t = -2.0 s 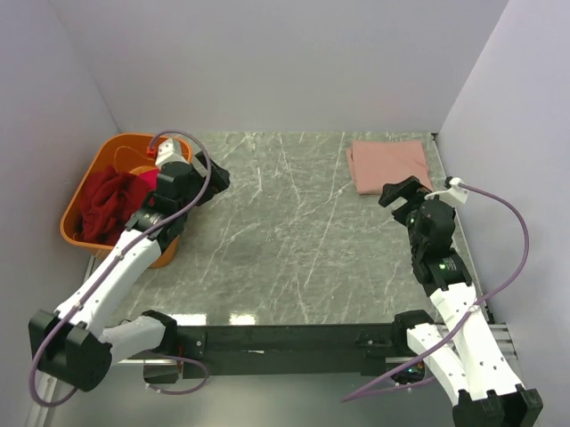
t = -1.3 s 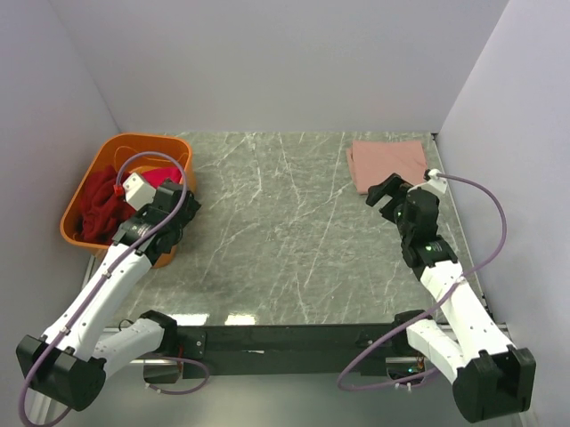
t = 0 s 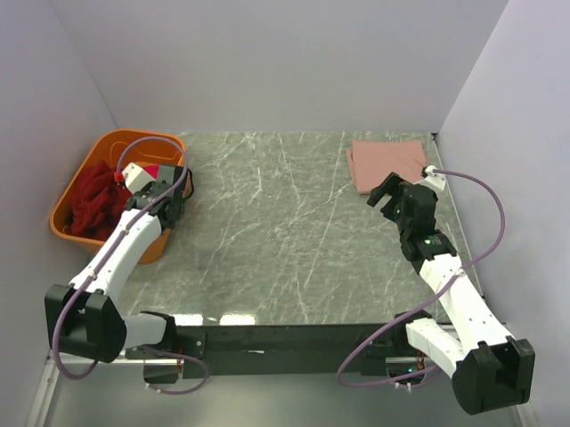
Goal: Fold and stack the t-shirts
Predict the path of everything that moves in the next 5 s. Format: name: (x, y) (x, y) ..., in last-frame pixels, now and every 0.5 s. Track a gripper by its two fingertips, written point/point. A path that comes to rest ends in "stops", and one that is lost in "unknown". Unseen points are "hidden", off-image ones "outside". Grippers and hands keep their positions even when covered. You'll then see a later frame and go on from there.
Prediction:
bright red t-shirt: (151, 182) (152, 179) (163, 157) (192, 113) (279, 126) (333, 158) (313, 196) (292, 215) stops
dark red crumpled t-shirt: (105, 202) (105, 202) (106, 203) (110, 206) (117, 206) stops
robot's left gripper: (167, 209)/(167, 209) (159, 178)/(159, 178) (143, 84)/(143, 84) outside (301, 14)/(301, 14) (359, 42)/(359, 42) (247, 150)/(247, 150) (234, 182)/(234, 182) (229, 185)/(229, 185) (227, 181)/(227, 181) (226, 180)/(226, 180)
robot's right gripper: (374, 190)/(400, 204) (376, 189)/(403, 203) (378, 189)/(405, 204) (383, 188)/(409, 203) (393, 191)/(420, 208) (397, 191)/(423, 209) (381, 197)/(407, 211) (334, 218)/(358, 224) (332, 221)/(344, 224) (351, 199)/(351, 199) (336, 222)/(350, 224)

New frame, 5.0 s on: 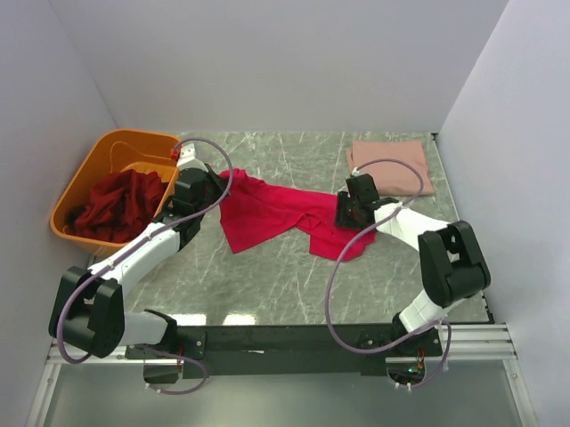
bright red t-shirt: (292, 215) (291, 213) (289, 209) (291, 212) (297, 229) (297, 183) (288, 199) (289, 207) stops
robot's left gripper: (226, 180)/(226, 180) (223, 182)/(223, 182) (218, 176)/(218, 176) (211, 181)/(211, 181) (212, 190)/(212, 190) (186, 150)/(186, 150) (212, 140)/(212, 140) (209, 184)/(233, 170) (211, 248)/(234, 233) (223, 236)/(229, 231) (222, 236)/(222, 236)
robot's right gripper: (336, 223)/(350, 225) (337, 225)/(337, 225) (361, 197)/(361, 197) (361, 227)/(362, 227) (363, 223)/(364, 224) (407, 179)/(408, 179) (397, 192)/(398, 192) (370, 204)/(394, 214) (372, 232)/(394, 247) (371, 233)/(393, 246) (371, 237)/(391, 250)

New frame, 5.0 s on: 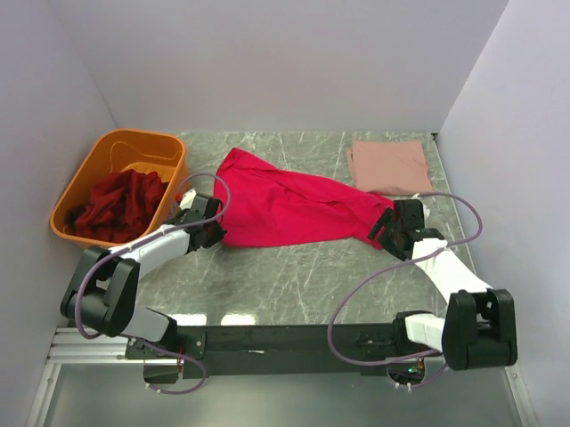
bright red t-shirt: (289, 207) (289, 207) (293, 200) (324, 191) (312, 176) (327, 187) (319, 213) (325, 229) stops
robot's left gripper: (221, 235)/(221, 235) (221, 235)/(221, 235) (219, 211)/(219, 211) (207, 165)/(207, 165) (170, 118)/(170, 118) (89, 98)/(89, 98) (196, 112)/(197, 111) (207, 167)/(231, 152) (213, 179)/(237, 165) (223, 203)/(246, 191) (220, 214)/(243, 200)
robot's right gripper: (370, 237)/(391, 251) (373, 242)/(381, 247) (384, 226)/(384, 226) (415, 171)/(415, 171) (459, 133)/(459, 133) (554, 138)/(554, 138) (438, 94)/(439, 94) (361, 164)/(387, 167) (365, 199)/(391, 209) (370, 217)/(394, 228) (375, 205)/(396, 210)

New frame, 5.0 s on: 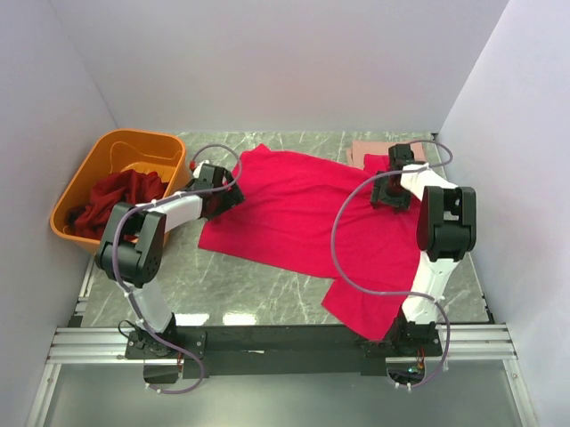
robot's left gripper: (220, 213)/(243, 199) (211, 225)/(235, 210) (194, 260)/(213, 244) (205, 257)/(208, 254) (206, 253)/(206, 253) (203, 245)/(203, 245) (203, 243)/(203, 243) (203, 242)/(203, 242) (196, 256)/(196, 256) (200, 245)/(200, 245) (212, 216)/(212, 216)
robot's right gripper: (375, 206)/(396, 211) (378, 211)/(405, 216) (386, 214)/(413, 229) (385, 222)/(412, 238) (353, 243)/(383, 251) (334, 311)/(364, 310) (348, 321)/(362, 321) (362, 312)/(362, 312) (361, 324)/(361, 324) (370, 302)/(370, 302) (385, 259)/(385, 259)

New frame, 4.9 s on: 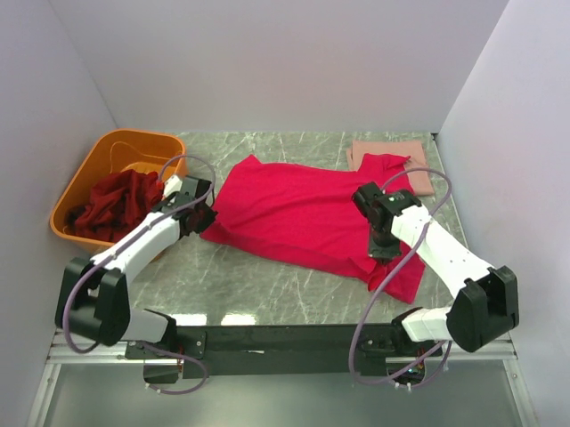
bright red t-shirt: (318, 222) (319, 215) (319, 214) (319, 213) (319, 213) (319, 213) (319, 213) (319, 213) (319, 213) (315, 222) (309, 238)
robot's left gripper: (211, 219)/(211, 219) (219, 198)/(219, 198) (218, 194)/(229, 185) (214, 201)/(236, 184) (225, 208)/(248, 193) (222, 219)/(245, 204) (221, 219)/(244, 205) (220, 214)/(244, 200) (226, 210)/(249, 196) (210, 236)/(234, 221) (191, 272)/(214, 252)
robot's right gripper: (383, 263)/(383, 263) (384, 231)/(384, 231) (380, 218)/(382, 218) (377, 207)/(395, 207) (363, 230)/(383, 231) (384, 220)/(384, 220) (394, 206)/(409, 206) (379, 208)/(406, 216) (352, 220)/(377, 229) (332, 242)/(358, 247) (334, 266)/(361, 269)

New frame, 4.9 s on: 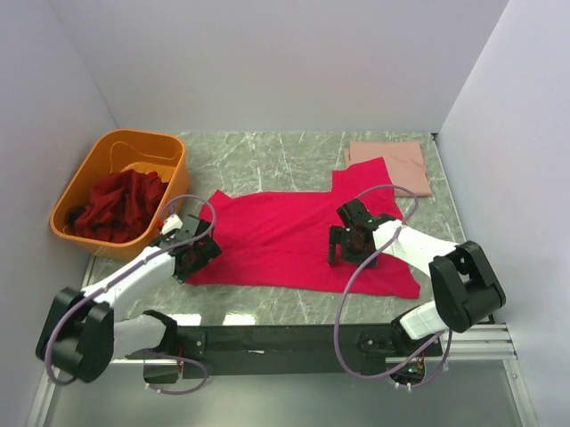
robot's left gripper: (191, 272)/(214, 253) (182, 275)/(204, 253) (184, 279)/(197, 265) (182, 279)/(200, 260) (191, 258)/(213, 235) (187, 292)/(202, 273) (192, 281)/(196, 277) (200, 271)/(200, 271) (201, 265)/(201, 265) (200, 262)/(200, 262) (200, 258)/(200, 258)
robot's right gripper: (332, 264)/(359, 267) (345, 246)/(372, 254) (366, 239)/(392, 253) (367, 239)/(393, 253) (368, 240)/(394, 253) (368, 241)/(394, 254) (369, 244)/(396, 257) (369, 254)/(396, 269) (379, 269)/(403, 289) (378, 276)/(402, 297) (374, 281)/(396, 302)

